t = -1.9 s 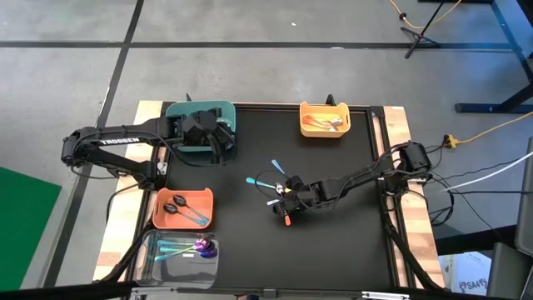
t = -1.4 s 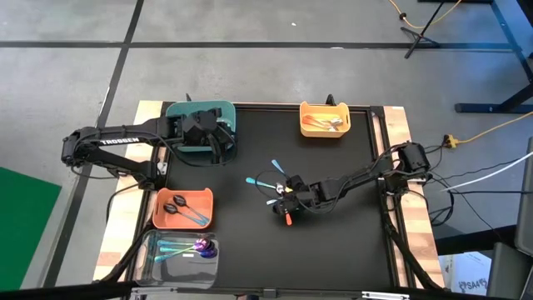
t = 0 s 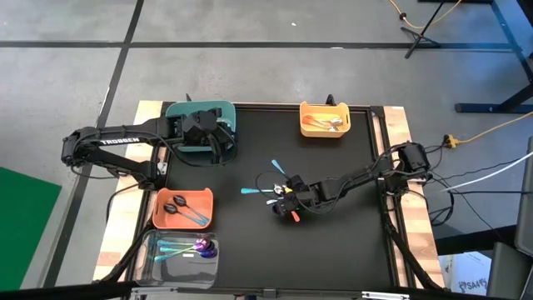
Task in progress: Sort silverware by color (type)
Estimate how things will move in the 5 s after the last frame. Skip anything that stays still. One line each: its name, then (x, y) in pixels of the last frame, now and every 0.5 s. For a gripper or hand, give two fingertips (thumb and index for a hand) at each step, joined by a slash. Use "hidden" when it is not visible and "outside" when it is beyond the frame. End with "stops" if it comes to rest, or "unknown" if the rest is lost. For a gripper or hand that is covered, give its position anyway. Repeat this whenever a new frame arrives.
silver spoon with orange handle: (286, 203) (289, 203) (288, 189) (281, 158) (279, 142) (278, 126) (276, 113) stops
robot's left gripper: (237, 135)/(238, 141) (237, 135)/(238, 141) (237, 135)/(238, 141) (239, 136)/(240, 141) (255, 137)/(255, 143) (272, 136)/(274, 146) (278, 130)/(281, 140) (282, 132)/(285, 140) (283, 128)/(285, 133) (283, 130)/(283, 130) (283, 129)/(283, 129)
robot's right gripper: (284, 202)/(284, 201) (286, 203)/(286, 203) (288, 194)/(288, 194) (275, 154)/(275, 154) (272, 120)/(273, 119) stops

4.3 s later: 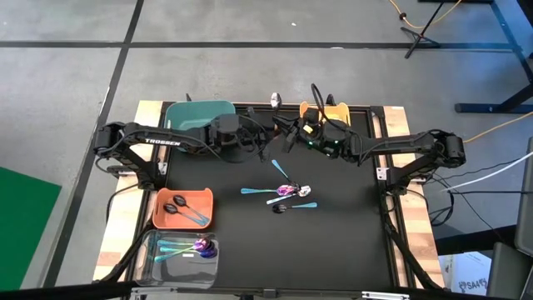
silver spoon with orange handle: (276, 115) (276, 116) (276, 117) (276, 116) (274, 110) (289, 99) (301, 102) (312, 108) (317, 113) (315, 117) (311, 116)
human hand: outside outside outside outside outside outside outside outside (278, 285)/(291, 287) (273, 284)/(287, 286) (266, 283)/(280, 284)
robot's left gripper: (283, 130)/(284, 131) (283, 129)/(283, 129) (283, 129)/(283, 129) (283, 128)/(283, 128) (282, 120)/(282, 120) (293, 105)/(293, 105) (316, 98)/(316, 98) (318, 108)/(318, 108) (319, 108)/(319, 108) (313, 117)/(313, 117) (305, 120)/(305, 120)
robot's right gripper: (274, 117)/(274, 116) (274, 116)/(274, 116) (273, 117)/(274, 117) (273, 121)/(276, 117) (302, 127)/(306, 122) (323, 126)/(326, 121) (337, 124)/(340, 119) (340, 128)/(343, 124) (339, 129)/(342, 124) (340, 131)/(343, 127) (335, 131)/(339, 127)

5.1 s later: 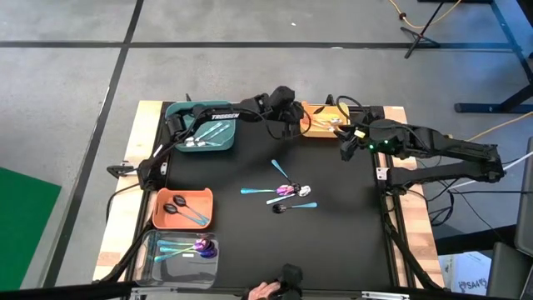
human hand: (265, 283)/(279, 284) (266, 284)/(281, 285) (268, 284)/(283, 286) (267, 286)/(283, 287) (268, 288)/(283, 289) (268, 288)/(284, 289) (268, 288)/(284, 289) (264, 291)/(279, 292) (259, 292)/(274, 294) (260, 291)/(275, 291) (263, 289)/(278, 286)
robot's right gripper: (334, 131)/(338, 128) (333, 131)/(337, 128) (337, 118)/(341, 115) (323, 98)/(327, 95) (321, 97)/(325, 95) (325, 101)/(330, 98) (325, 107)/(330, 104) (328, 99)/(333, 96) (323, 104)/(328, 101) stops

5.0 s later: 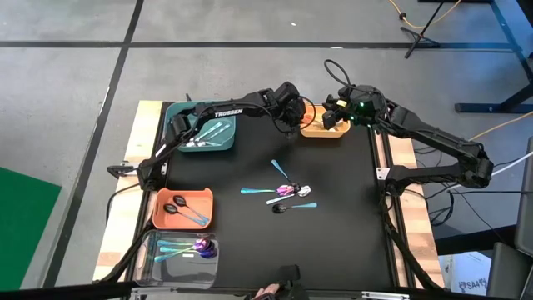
robot's left gripper: (304, 120)/(304, 123) (303, 116)/(304, 120) (299, 116)/(300, 120) (283, 150)/(283, 155) (272, 178)/(272, 183) (271, 189)/(271, 194) (271, 188)/(271, 193) (270, 189)/(270, 193) (267, 190)/(267, 192) (270, 191)/(270, 191) (276, 189)/(276, 190)

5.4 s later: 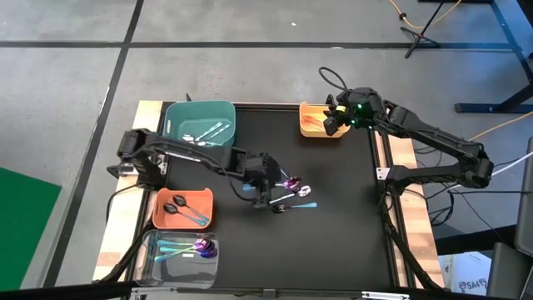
iridescent purple spoon with teal handle: (272, 185) (249, 204) (216, 237) (196, 251) (188, 250) (183, 249) (182, 250) (182, 252) (182, 253) stops
robot's left gripper: (275, 186)/(275, 187) (250, 200)/(250, 201) (218, 239)/(218, 239) (181, 263)/(181, 264) (177, 250)/(177, 250) (178, 249)/(178, 250) (177, 247)/(177, 252) (176, 248)/(177, 253) (172, 257)/(172, 262) (171, 263)/(171, 269) (175, 267)/(175, 273)
robot's right gripper: (324, 112)/(328, 109) (324, 112)/(328, 109) (326, 116)/(330, 112) (326, 116)/(330, 113) (317, 132)/(320, 129) (308, 167)/(309, 162) (310, 191)/(310, 186) (307, 202)/(307, 196) (307, 210)/(306, 204) (302, 212)/(302, 207) (301, 210)/(301, 204)

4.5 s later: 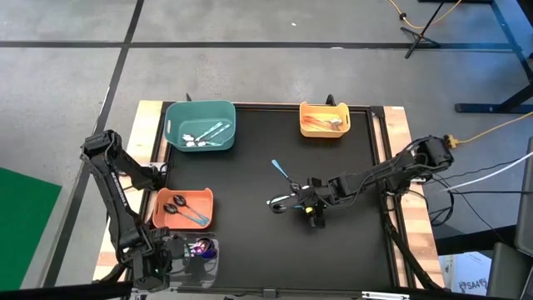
black spoon with blue handle: (294, 207) (292, 207) (292, 207) (291, 207) (291, 207) (290, 207) (284, 208) (273, 209) (267, 212) stops
robot's left gripper: (171, 264)/(171, 269) (175, 267)/(175, 273) (175, 267)/(175, 272) (175, 267)/(175, 272) (175, 267)/(175, 272) (175, 271)/(175, 277) (192, 266)/(192, 272) (224, 232)/(224, 238) (240, 202)/(242, 206) (242, 196)/(244, 201) (264, 192)/(265, 201)
robot's right gripper: (302, 212)/(302, 207) (301, 210)/(301, 205) (297, 210)/(297, 205) (297, 209)/(297, 203) (297, 209)/(297, 204) (298, 208)/(298, 208) (291, 211)/(291, 211) (279, 210)/(279, 210) (272, 209)/(272, 209) (276, 209)/(276, 208) (294, 197)/(294, 197)

